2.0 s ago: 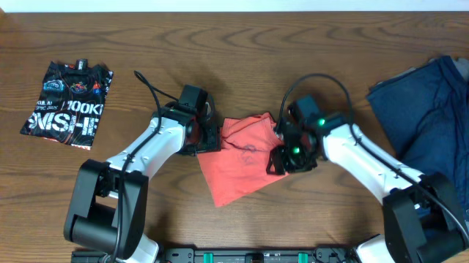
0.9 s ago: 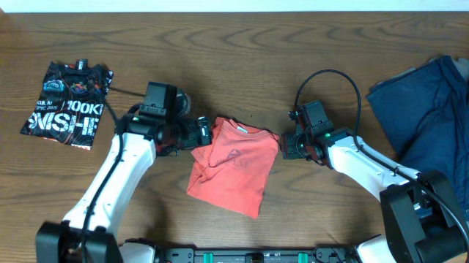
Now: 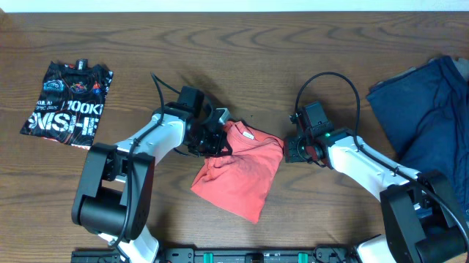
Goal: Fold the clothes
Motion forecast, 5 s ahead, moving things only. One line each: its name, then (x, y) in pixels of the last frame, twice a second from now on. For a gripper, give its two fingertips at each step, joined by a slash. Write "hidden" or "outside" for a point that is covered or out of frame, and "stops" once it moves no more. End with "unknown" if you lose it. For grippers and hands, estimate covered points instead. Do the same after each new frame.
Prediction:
red folded shirt: (239, 169) (178, 84) (77, 67) (70, 96) (70, 96) (70, 96) (70, 96) (70, 96) (70, 96) (70, 96) (63, 103)
robot's left gripper: (229, 152)/(230, 152) (159, 69)/(161, 69) (58, 62)/(60, 60) (15, 105)/(38, 80) (37, 95)/(52, 71) (40, 104)/(57, 77) (36, 107)/(51, 83) (38, 107)/(47, 92) (38, 113)/(47, 98) (43, 102)/(43, 101) (33, 118)/(33, 118)
robot's right gripper: (284, 151)/(302, 150) (305, 144)/(324, 145) (308, 142)/(327, 142) (308, 142)/(327, 142) (309, 143)/(329, 144) (310, 145)/(330, 146) stops

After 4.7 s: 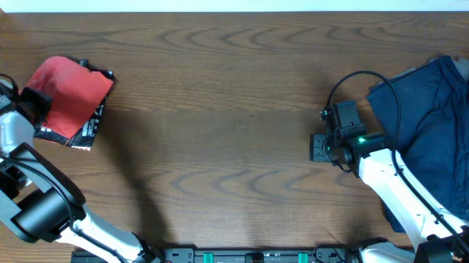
red folded shirt: (70, 96) (59, 108) (48, 121) (44, 126) stops
black printed shirt: (69, 104) (62, 116) (55, 128) (53, 133) stops
robot's left gripper: (42, 105)/(42, 105) (27, 130)/(27, 129) (19, 160)/(25, 149) (11, 154)/(23, 128) (84, 97)/(115, 78) (132, 157)/(169, 150) (124, 162)/(163, 152) (114, 171)/(155, 163) stops
robot's right gripper: (311, 147)/(331, 148) (312, 147)/(332, 148) (312, 147)/(333, 148) (315, 148)/(336, 149) (320, 134)/(344, 140) (321, 163)/(354, 174) (332, 156)/(367, 162) (361, 162)/(406, 166) (356, 182)/(399, 187) (359, 183)/(404, 186) (357, 155)/(404, 153)

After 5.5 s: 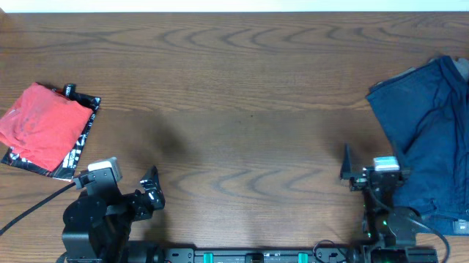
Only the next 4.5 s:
robot's left gripper: (115, 174)/(155, 167) (115, 174)/(155, 167) (115, 174)/(155, 167) (115, 174)/(155, 167) (112, 183)/(152, 174) (120, 161)/(156, 153) (122, 150)/(159, 145) stops

